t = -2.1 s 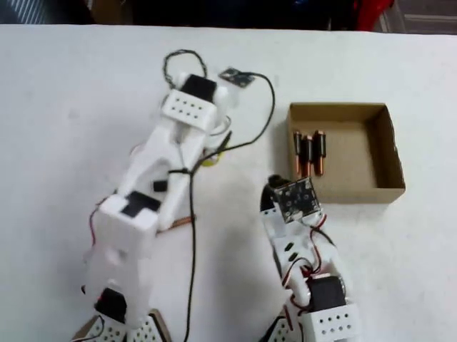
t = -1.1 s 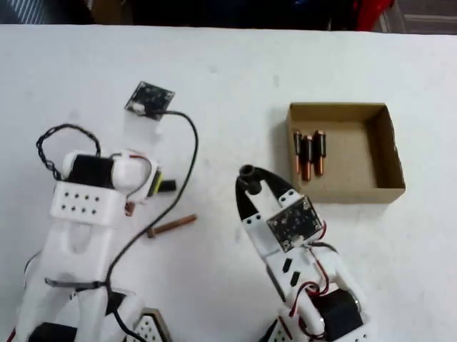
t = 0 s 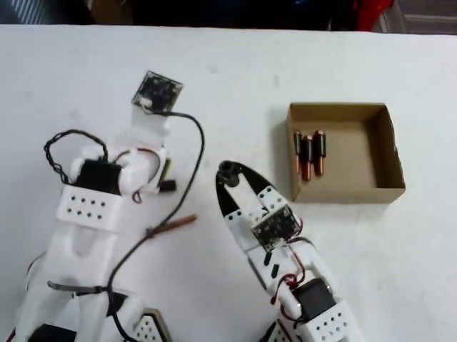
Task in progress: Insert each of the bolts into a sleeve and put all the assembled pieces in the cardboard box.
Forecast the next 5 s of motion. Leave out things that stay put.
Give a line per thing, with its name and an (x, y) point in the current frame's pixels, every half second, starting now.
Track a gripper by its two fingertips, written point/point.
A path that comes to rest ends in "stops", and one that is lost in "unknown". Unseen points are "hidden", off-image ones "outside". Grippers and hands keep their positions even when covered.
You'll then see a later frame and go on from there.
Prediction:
copper bolt: hidden (168, 136) (174, 120) (211, 129) (216, 134) (220, 142) (223, 152) (226, 167) (226, 170) (228, 178) (229, 183)
left gripper: (144, 160)/(159, 165) (160, 124)/(175, 128) (164, 103)/(181, 105) (202, 111)/(220, 116) (207, 117)/(225, 121) (211, 125)/(229, 129) (214, 135)/(231, 140) (216, 150)/(234, 154) (216, 153)/(256, 169) (211, 146)/(262, 171) (165, 138)/(225, 159)

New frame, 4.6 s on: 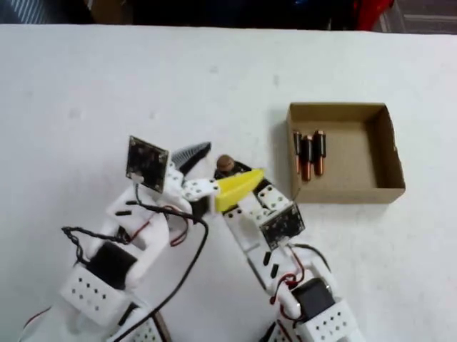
copper bolt: (228, 180) (229, 183) (253, 182) (307, 172) (346, 145) (351, 141) (341, 156) (340, 157) hidden (341, 157) (341, 157)
black sleeve: (227, 175) (228, 179) (252, 179) (307, 168) (347, 140) (351, 135) (340, 149) (339, 150) hidden (340, 151) (340, 151)
left gripper: (210, 144)/(263, 171) (154, 137)/(216, 155) (110, 139)/(162, 145) (98, 157)/(125, 152) (108, 172)/(132, 167) (114, 175)/(137, 171) (116, 175)/(139, 170) (113, 175)/(136, 171) (96, 182)/(119, 175) (63, 204)/(83, 192) (43, 217)/(61, 204)
right gripper: (216, 171)/(234, 162) (217, 176)/(235, 167) (240, 175)/(259, 168) (295, 162)/(316, 160) (337, 137)/(356, 137) (343, 134)/(359, 135) (332, 149)/(348, 148) (328, 145)/(350, 142) (307, 129)/(328, 123) (225, 144)/(242, 130) (173, 181)/(184, 162)

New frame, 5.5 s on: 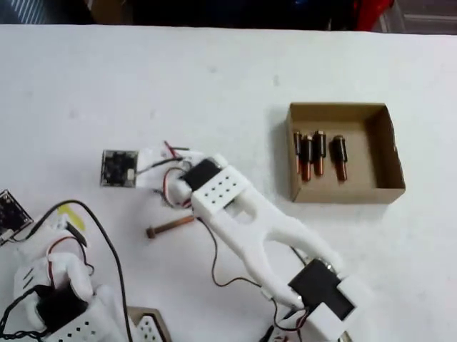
left gripper: (43, 217)/(60, 204) (43, 217)/(60, 204) (43, 217)/(60, 204) (43, 217)/(60, 204) (43, 217)/(60, 204) (43, 217)/(60, 204) (46, 216)/(65, 204) (53, 213)/(73, 203) (58, 211)/(79, 202) (63, 208)/(85, 200) (77, 205)/(100, 201)
right gripper: (165, 197)/(169, 177) (161, 199)/(163, 179) (162, 197)/(163, 179) (164, 194)/(163, 179) (163, 183)/(164, 169) (175, 160)/(180, 147) (215, 130)/(226, 118) (247, 133)/(261, 121) (251, 161)/(265, 150) (254, 190)/(268, 179) (263, 190)/(278, 183)

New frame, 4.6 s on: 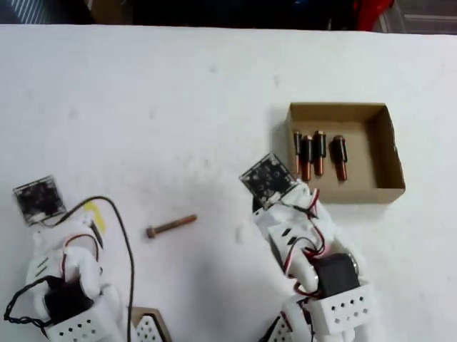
left gripper: (64, 208)/(86, 200) (80, 204)/(104, 201) (87, 204)/(111, 202) (76, 199)/(99, 199) (87, 201)/(110, 204) (99, 202)/(120, 209) (119, 203)/(137, 214) (141, 209)/(153, 225) (147, 218)/(154, 236) (150, 219)/(155, 237) (151, 221)/(156, 237)
right gripper: (255, 196)/(269, 185) (265, 189)/(281, 182) (267, 185)/(283, 179) (264, 191)/(281, 184) stops

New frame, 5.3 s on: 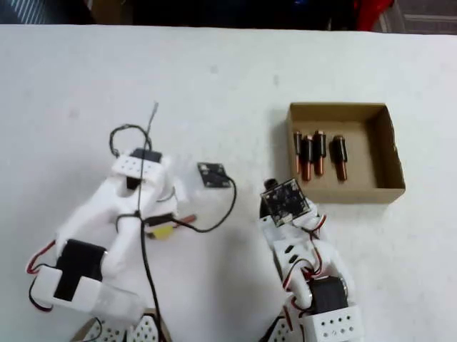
copper bolt: (171, 226) (168, 227) (166, 223) (163, 191) (166, 197) (169, 188) stops
left gripper: (150, 222)/(155, 237) (143, 224)/(147, 239) (143, 224)/(147, 235) (140, 191)/(142, 202) (147, 188)/(144, 200) (155, 179)/(151, 191) (157, 175)/(152, 189) (155, 168)/(157, 181) (151, 158)/(163, 172) (156, 158)/(173, 171) (152, 177)/(171, 187)

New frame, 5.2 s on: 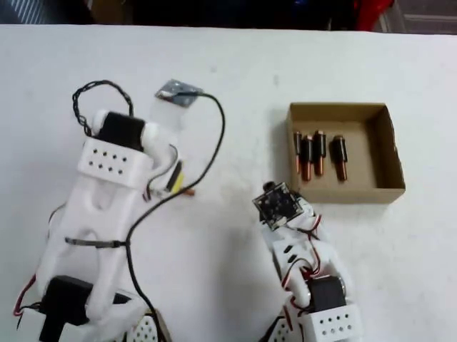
copper bolt: (170, 186) (170, 186) (170, 186) (170, 186) (170, 186) (170, 186) (169, 188) (169, 190) (168, 191) (160, 189) (153, 186)
left gripper: (151, 185)/(171, 194) (151, 182)/(170, 187) (151, 180)/(170, 181) (150, 180)/(169, 178) (149, 181)/(167, 178) (148, 183)/(166, 178) (149, 185)/(164, 179) (150, 189)/(162, 181) (154, 190)/(162, 182) (150, 183)/(160, 180) (147, 176)/(158, 177)

